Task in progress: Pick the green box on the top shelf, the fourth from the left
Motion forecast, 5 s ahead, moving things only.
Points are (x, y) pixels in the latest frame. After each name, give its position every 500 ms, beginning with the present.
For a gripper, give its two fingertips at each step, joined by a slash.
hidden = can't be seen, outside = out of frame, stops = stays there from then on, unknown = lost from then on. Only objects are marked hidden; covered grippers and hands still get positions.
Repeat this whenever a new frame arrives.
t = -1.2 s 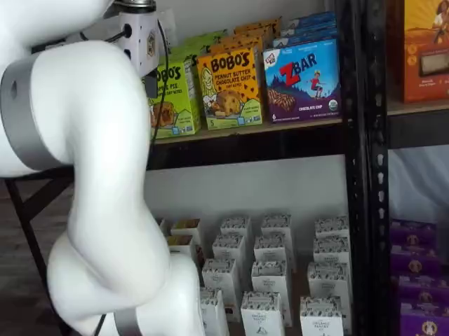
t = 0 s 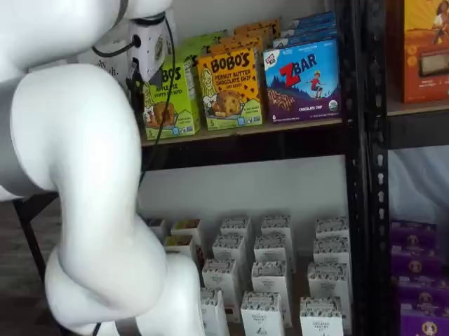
robot gripper: (139, 113)/(145, 106) (139, 94)/(145, 88) (142, 80)/(148, 76) (149, 74)/(154, 71) (158, 71)/(162, 69) (162, 77)/(167, 73) (164, 81)/(169, 76) (166, 82)/(170, 78) (167, 85)/(171, 81) (168, 90)/(172, 85) (168, 92)/(172, 87)

